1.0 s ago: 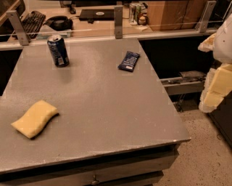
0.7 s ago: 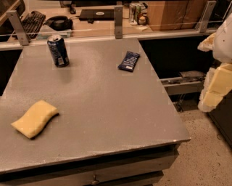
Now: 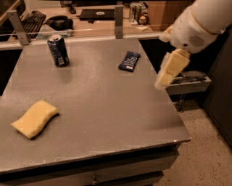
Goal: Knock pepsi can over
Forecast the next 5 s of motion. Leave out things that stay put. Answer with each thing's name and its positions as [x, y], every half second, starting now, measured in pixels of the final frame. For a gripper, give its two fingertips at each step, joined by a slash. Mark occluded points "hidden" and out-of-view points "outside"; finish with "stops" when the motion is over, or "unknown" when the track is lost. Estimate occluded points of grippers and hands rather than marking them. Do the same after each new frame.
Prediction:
blue pepsi can: [58, 51] [58, 51] [58, 51] [58, 51] [58, 51] [58, 51] [57, 52] [57, 48] [62, 43] [74, 55] [80, 64]
white gripper with yellow fingers: [159, 87]/[160, 37] [122, 71]/[129, 27] [92, 57]/[104, 19] [73, 57]/[87, 26] [57, 59]/[71, 33] [52, 57]/[61, 39] [47, 54]/[51, 45] [48, 52]/[52, 43] [54, 50]/[56, 41] [69, 63]/[69, 53] [76, 74]/[75, 63]

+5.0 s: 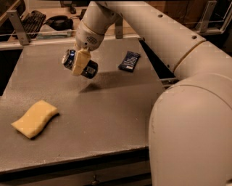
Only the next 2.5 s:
blue pepsi can: [80, 64] [76, 71] [62, 78] stops
white gripper with yellow fingers: [76, 74]/[75, 63] [77, 81]/[75, 64] [79, 89]/[73, 57] [95, 82]/[89, 49] [111, 74]/[104, 41] [121, 69]/[115, 35]

